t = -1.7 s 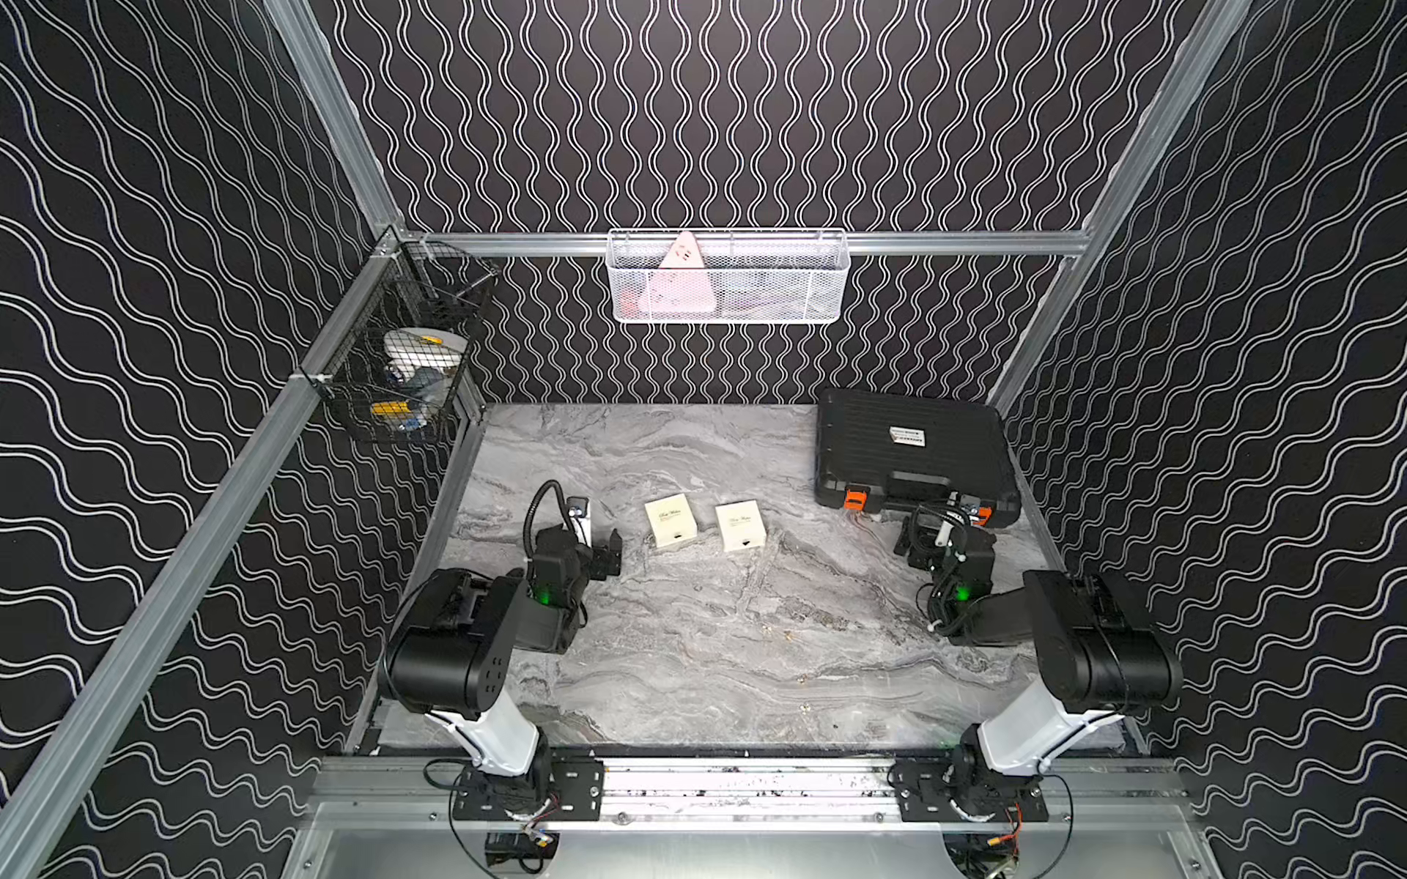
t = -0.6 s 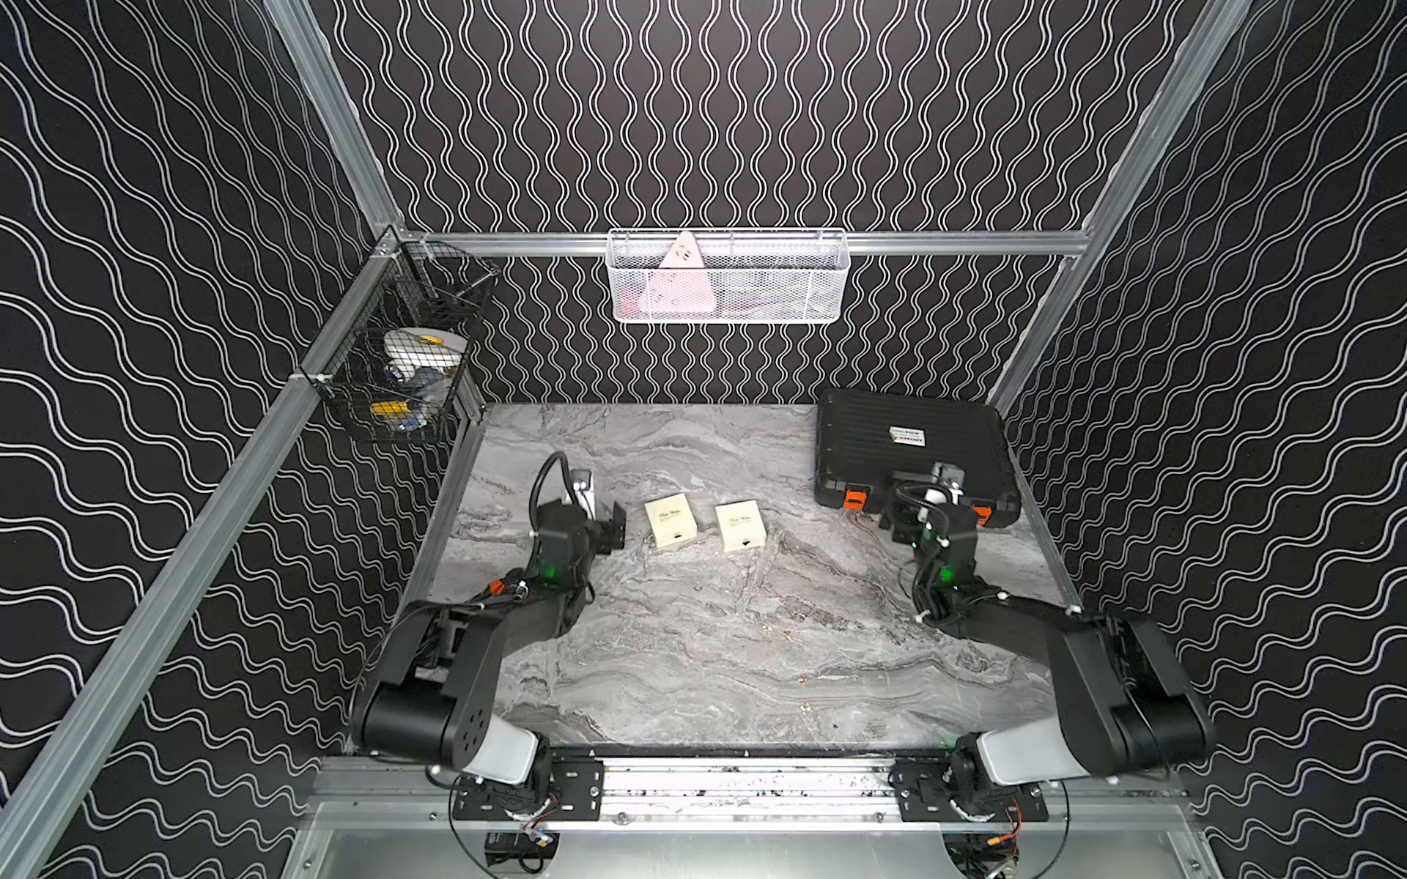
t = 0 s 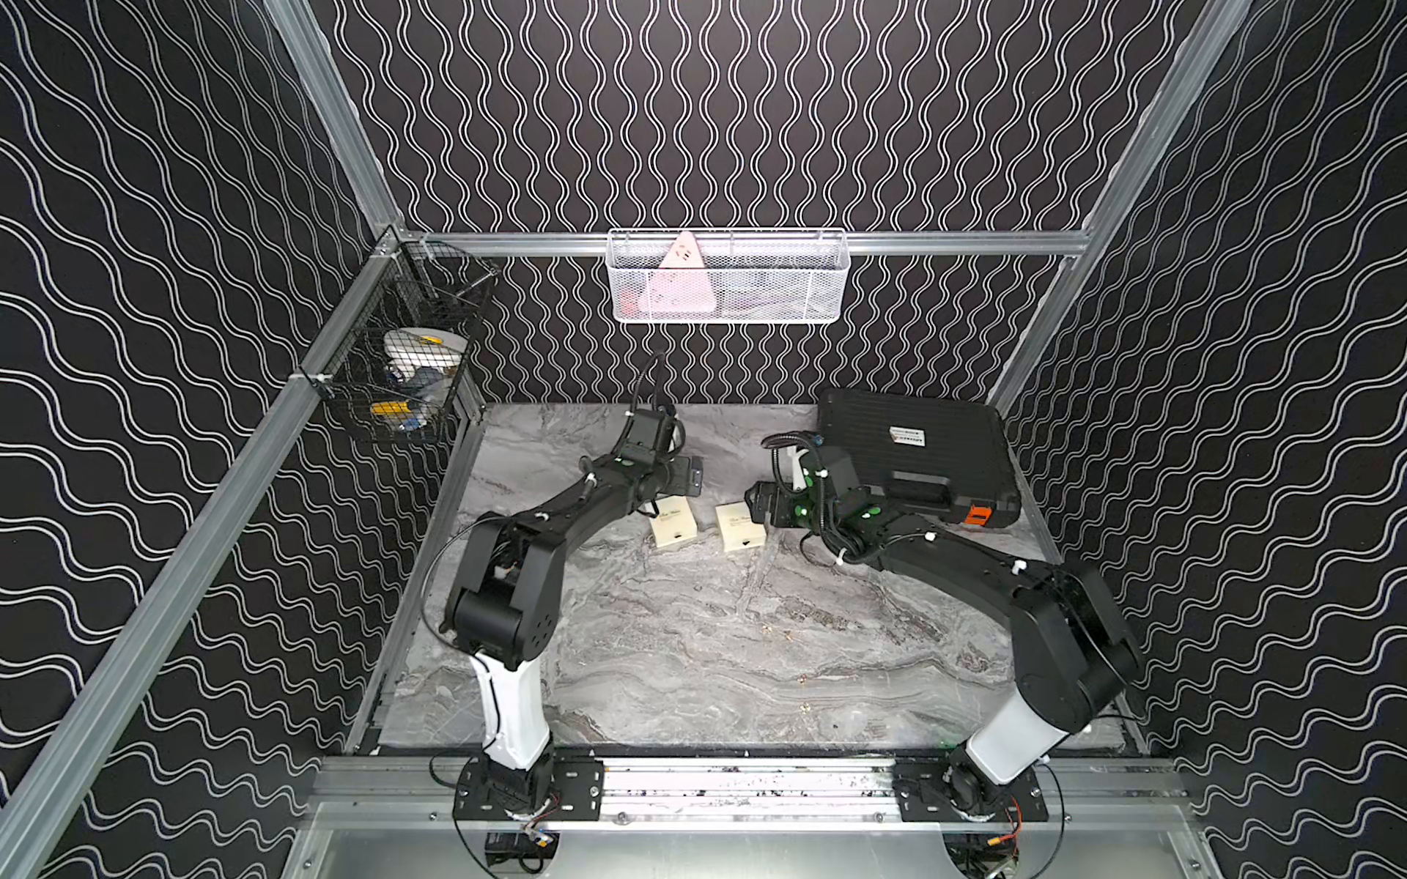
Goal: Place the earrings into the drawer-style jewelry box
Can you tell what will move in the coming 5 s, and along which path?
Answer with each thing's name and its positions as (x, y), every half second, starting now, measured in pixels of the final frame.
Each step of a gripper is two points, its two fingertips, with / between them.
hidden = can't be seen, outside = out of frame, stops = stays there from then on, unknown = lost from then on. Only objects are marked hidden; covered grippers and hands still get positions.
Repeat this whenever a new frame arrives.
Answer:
cream drawer-style jewelry box: (671, 521) (669, 523) (665, 529) (656, 553) (654, 563) stops
robot's left gripper: (649, 466)/(697, 472) (659, 489)/(705, 503) (651, 505)/(688, 515) (638, 549)/(682, 554) (628, 541)/(679, 538) (639, 551)/(686, 544) (632, 570)/(680, 562) stops
robot's right gripper: (748, 493)/(795, 495) (741, 518)/(785, 519) (744, 527)/(789, 528) (744, 553)/(787, 553) (716, 602)/(759, 599) (706, 600)/(745, 601) (709, 578)/(738, 582) (693, 575)/(706, 580) (687, 574)/(697, 579) stops

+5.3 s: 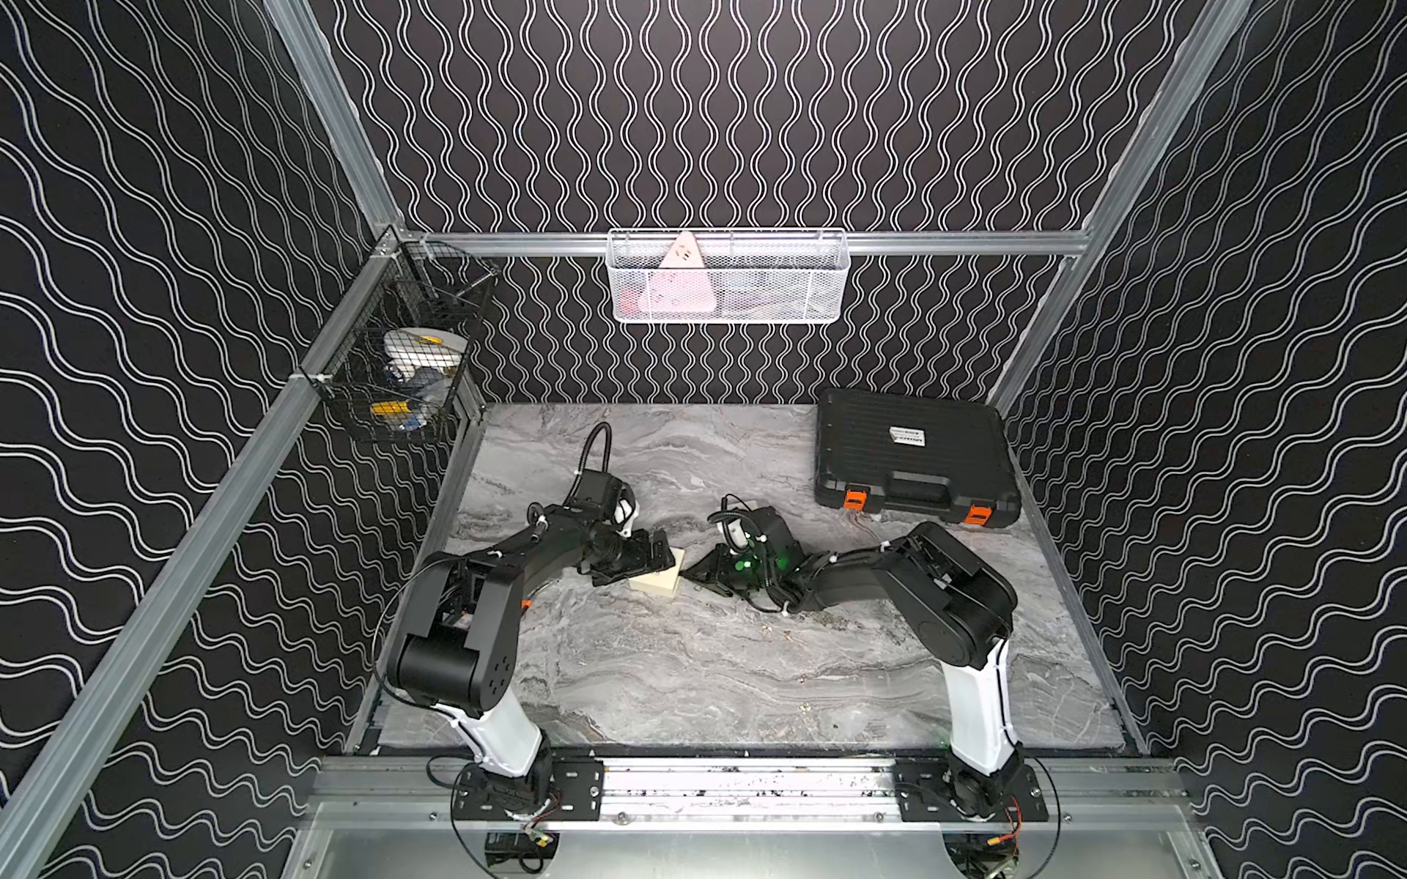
cream drawer-style jewelry box: (657, 571) (657, 571) (657, 571) (665, 577) (682, 596) (691, 600) (701, 598) (707, 600) (710, 600) (704, 601) (697, 602)
robot's left gripper: (629, 573)/(674, 562) (629, 575)/(674, 563) (629, 575)/(674, 563) (624, 567)/(671, 557) (639, 600)/(689, 600) (646, 609)/(693, 606) (642, 608)/(690, 602) (642, 608)/(689, 601) (642, 607)/(690, 600) (642, 606)/(690, 600) (624, 570)/(677, 565)
robot's right gripper: (686, 574)/(689, 576) (684, 572)/(689, 576) (680, 570)/(683, 573) (687, 577)/(687, 577) (710, 600)/(710, 601) (718, 605)/(718, 605) (734, 604)/(735, 604) (750, 610)/(750, 610) (755, 611)/(755, 611) (758, 617)/(759, 617) (757, 589)/(769, 593)

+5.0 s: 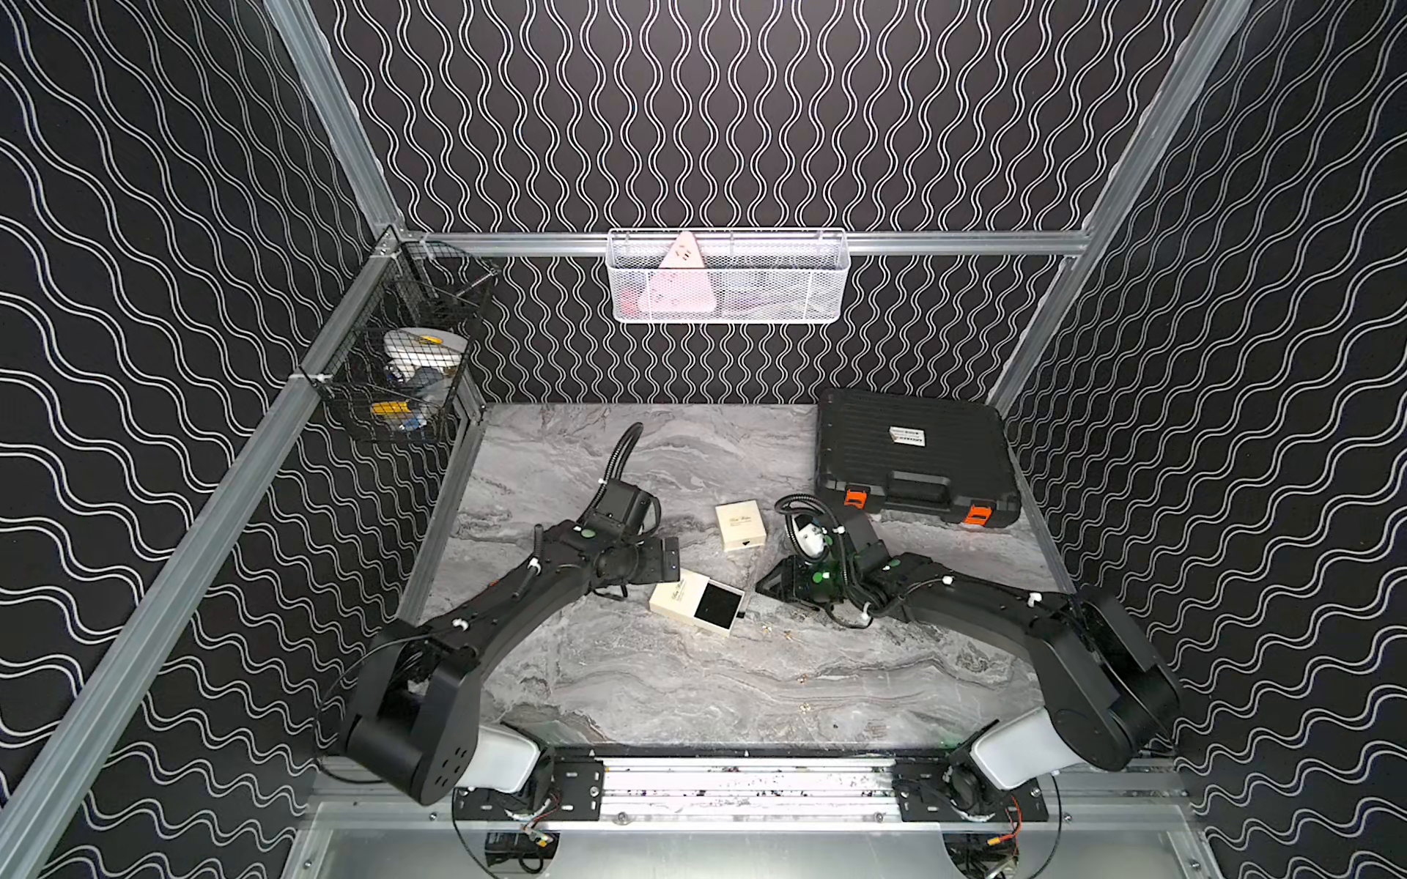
robot's left gripper: (624, 570)/(677, 565) (636, 611)/(687, 600) (653, 596)/(701, 586) (648, 586)/(696, 577) (634, 598)/(686, 593) (638, 606)/(688, 602) (638, 607)/(688, 603) (637, 607)/(688, 602) (637, 607)/(688, 602) (654, 597)/(701, 603) (711, 589)/(736, 617)
robot's right gripper: (757, 589)/(769, 593) (725, 573)/(747, 580) (721, 605)/(739, 609) (719, 615)/(738, 616) (775, 613)/(783, 611) (763, 624)/(771, 621) (762, 626)/(768, 623) (766, 630)/(769, 629) (768, 629)/(769, 629) (775, 608)/(776, 608) (771, 593)/(771, 593)

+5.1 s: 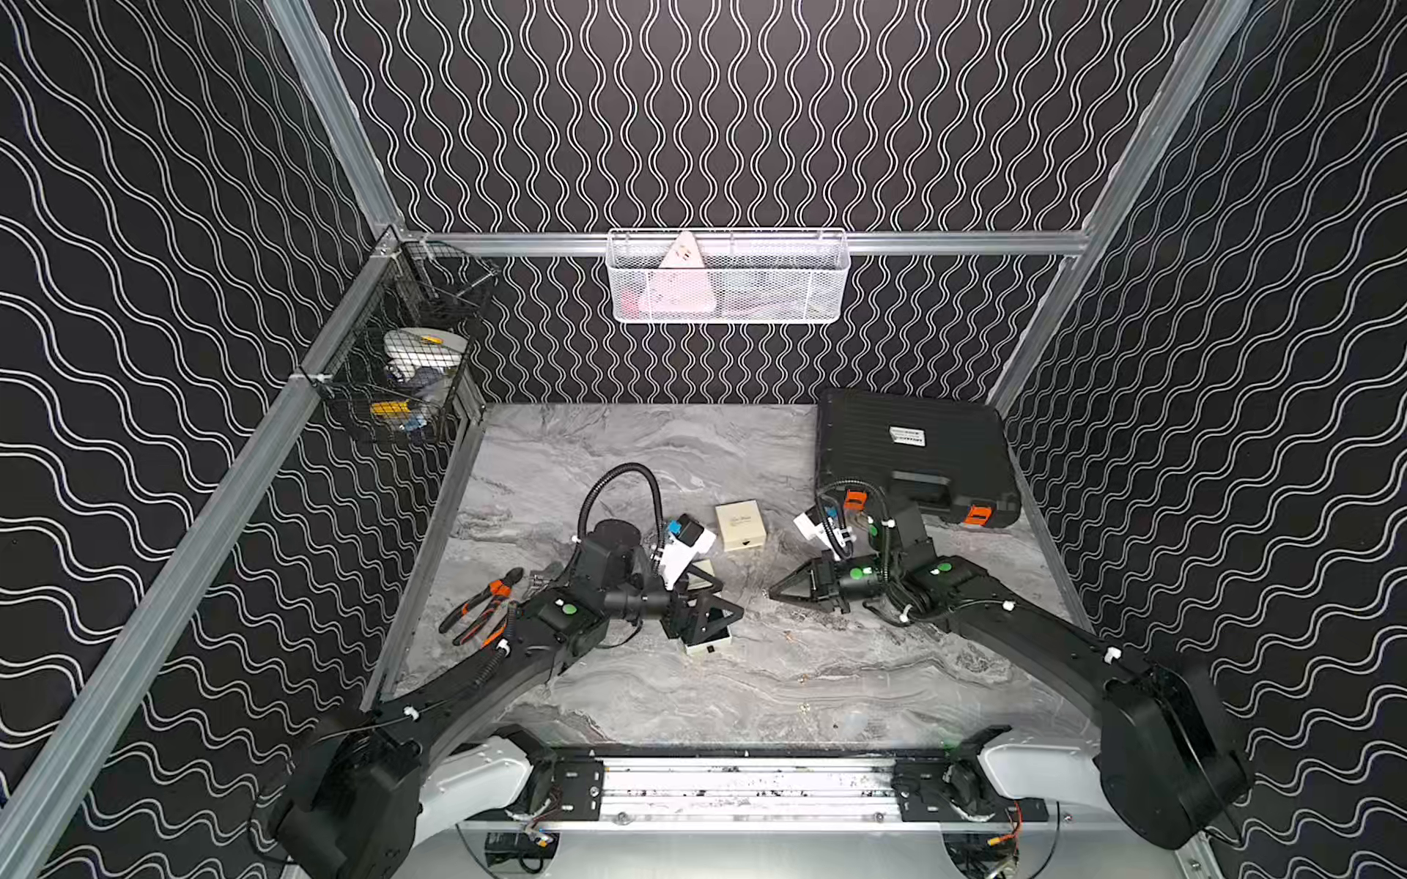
robot's left gripper: (723, 587)/(742, 614) (743, 565)/(756, 579) (743, 555)/(753, 556) (735, 575)/(750, 579) (739, 576)/(750, 582) (742, 578)/(749, 583) (743, 582)/(746, 583) (741, 583)/(743, 584) (715, 595)/(719, 596) (699, 600)/(704, 600) (701, 614)/(707, 614)
robot's right gripper: (770, 594)/(770, 594) (764, 588)/(764, 588) (763, 579)/(763, 579) (760, 577)/(760, 578) (749, 576)/(750, 576) (743, 577)/(743, 577) (742, 580)/(742, 580) (740, 579)/(743, 587) (758, 584)/(777, 596) (767, 579)/(795, 586) (769, 573)/(808, 580)

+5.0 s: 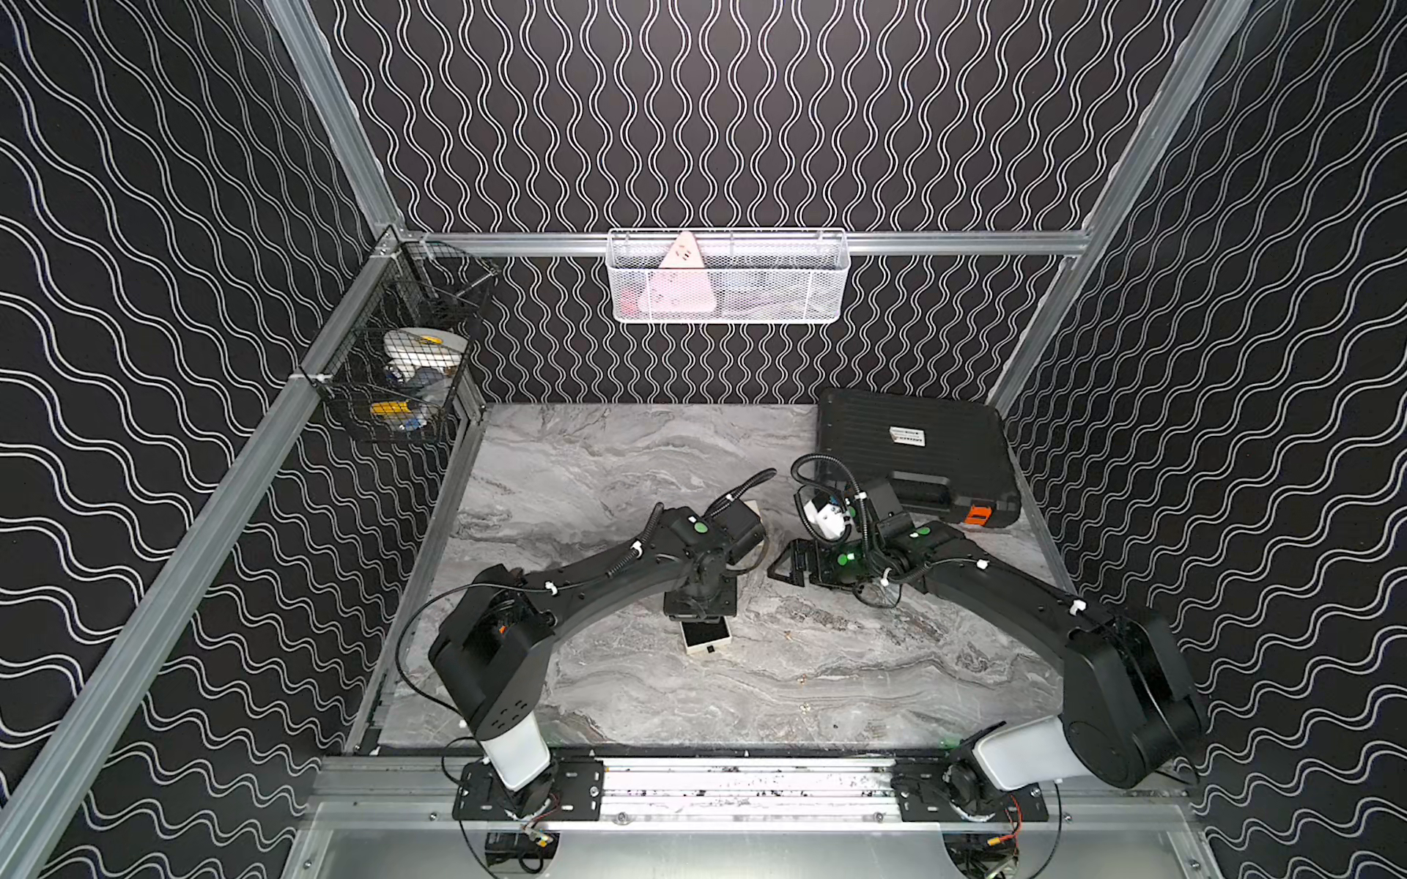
robot's left gripper: (702, 614)/(707, 614) (707, 615)/(713, 614) (711, 613)/(717, 613) (711, 614)/(716, 614) (710, 615)/(715, 615) (711, 616)/(716, 616) (710, 620)/(715, 620) (710, 620)/(715, 621) (702, 615)/(722, 615) (703, 607)/(729, 608) (706, 597)/(737, 598)

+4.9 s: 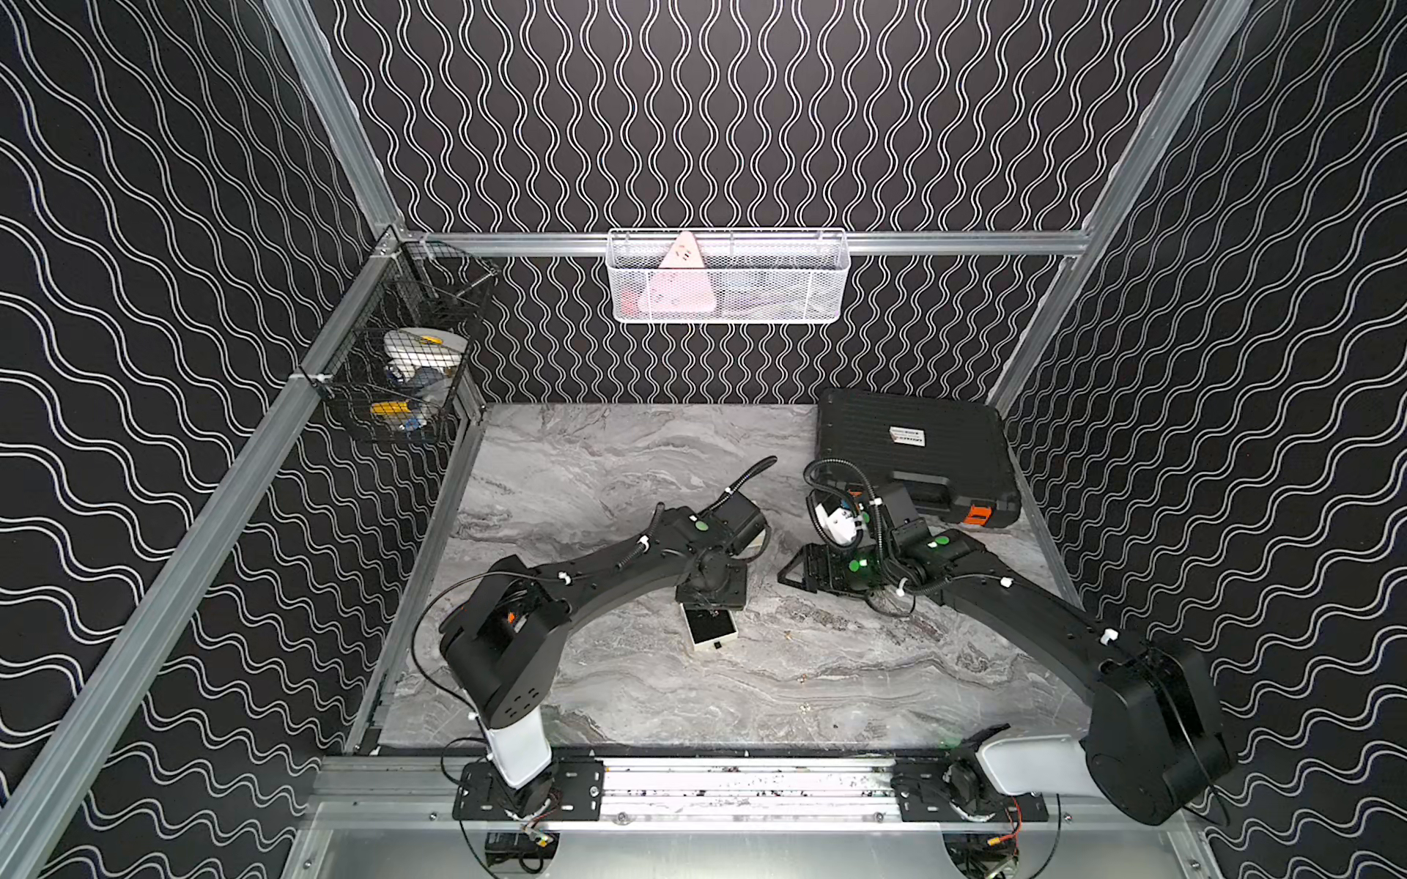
robot's left gripper: (707, 600)/(735, 601) (677, 616)/(735, 617) (671, 616)/(727, 616) (674, 618)/(730, 618) (675, 614)/(731, 616) (668, 584)/(722, 598) (711, 572)/(750, 609) (712, 555)/(750, 597) (713, 556)/(748, 609) (736, 556)/(760, 617) (746, 568)/(761, 614)
robot's right gripper: (779, 578)/(813, 584) (784, 633)/(806, 629) (784, 635)/(791, 634) (788, 632)/(793, 632) (789, 633)/(790, 633) (785, 603)/(785, 603) (772, 587)/(772, 587) (768, 586)/(769, 586) (766, 576)/(766, 576) stops

